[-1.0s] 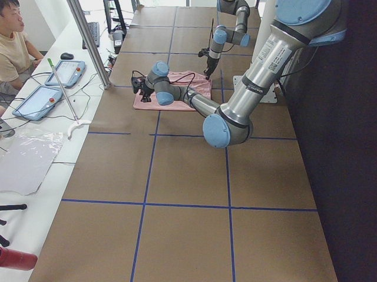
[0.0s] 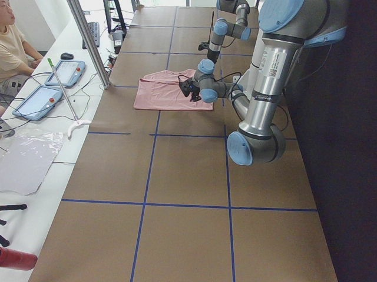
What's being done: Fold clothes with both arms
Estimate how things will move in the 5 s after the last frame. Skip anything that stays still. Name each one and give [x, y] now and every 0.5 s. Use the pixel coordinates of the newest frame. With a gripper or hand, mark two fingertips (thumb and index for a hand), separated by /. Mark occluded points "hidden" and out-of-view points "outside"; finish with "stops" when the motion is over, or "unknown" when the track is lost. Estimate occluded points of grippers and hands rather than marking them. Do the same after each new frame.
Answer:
pink shirt: [174, 91] [174, 91] [174, 91] [174, 91] [174, 91] [174, 90] [177, 89] [179, 87] [182, 86] [181, 85] [179, 85]
person's left hand: [37, 61]/[33, 65] outside outside outside outside outside outside outside outside outside [37, 48]/[41, 56]
robot's left gripper: [192, 101]/[188, 95] [211, 106]/[206, 101] [213, 109]/[208, 103] [214, 111]/[209, 105] [213, 110]/[210, 107] [212, 104]/[212, 104] [222, 90]/[221, 90] [219, 84]/[219, 84] [195, 84]/[195, 84] [178, 91]/[178, 91] [165, 96]/[165, 96]
robot's right gripper: [208, 75]/[208, 75] [208, 75]/[208, 75] [208, 75]/[208, 75] [208, 75]/[208, 75] [208, 75]/[208, 75] [208, 74]/[208, 74] [221, 65]/[221, 65] [215, 59]/[215, 59] [190, 59]/[190, 59] [175, 65]/[175, 65] [167, 69]/[168, 69]

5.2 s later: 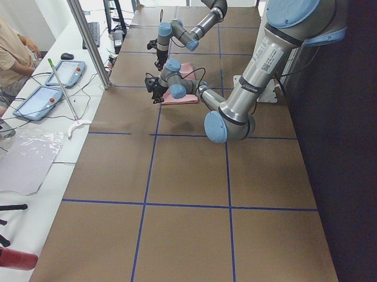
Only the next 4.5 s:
person's left hand: [37, 48]/[41, 56] [39, 34]/[45, 41] [41, 23]/[48, 29] [37, 35]/[42, 42] [43, 39]/[48, 45] [64, 32]/[69, 36] [84, 25]/[91, 26] [91, 22]/[98, 23] stops
robot's left gripper: [155, 103]/[153, 100] [144, 108]/[141, 97] [148, 104]/[149, 91] [148, 125]/[153, 111] [148, 164]/[157, 149] [157, 189]/[165, 171] [166, 199]/[172, 179] [165, 196]/[170, 176] [166, 197]/[171, 177] [167, 200]/[172, 179]
robot's right gripper: [161, 71]/[161, 71] [147, 66]/[153, 60] [148, 47]/[153, 42] [156, 26]/[158, 22] [172, 15]/[171, 10] [183, 12]/[182, 7] stops

